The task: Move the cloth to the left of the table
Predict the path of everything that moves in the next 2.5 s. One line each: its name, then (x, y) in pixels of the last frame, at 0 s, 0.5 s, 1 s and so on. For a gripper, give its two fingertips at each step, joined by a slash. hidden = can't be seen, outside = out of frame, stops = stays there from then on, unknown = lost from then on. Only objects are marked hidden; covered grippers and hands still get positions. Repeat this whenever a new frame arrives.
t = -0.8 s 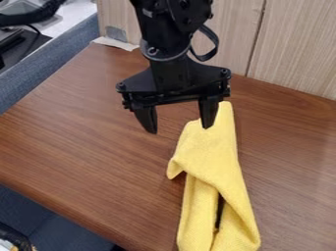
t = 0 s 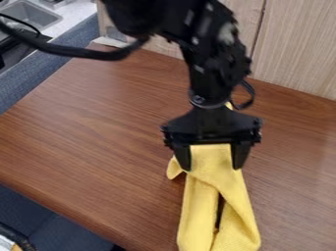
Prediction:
yellow cloth: (215, 185) (203, 173) (191, 162) (179, 151) (163, 142) (150, 135)
black robot gripper: (187, 170)/(237, 169) (176, 159)/(222, 155) (166, 148)/(206, 142) (153, 136)/(190, 128) (132, 121)/(171, 112) (116, 110)/(155, 99)

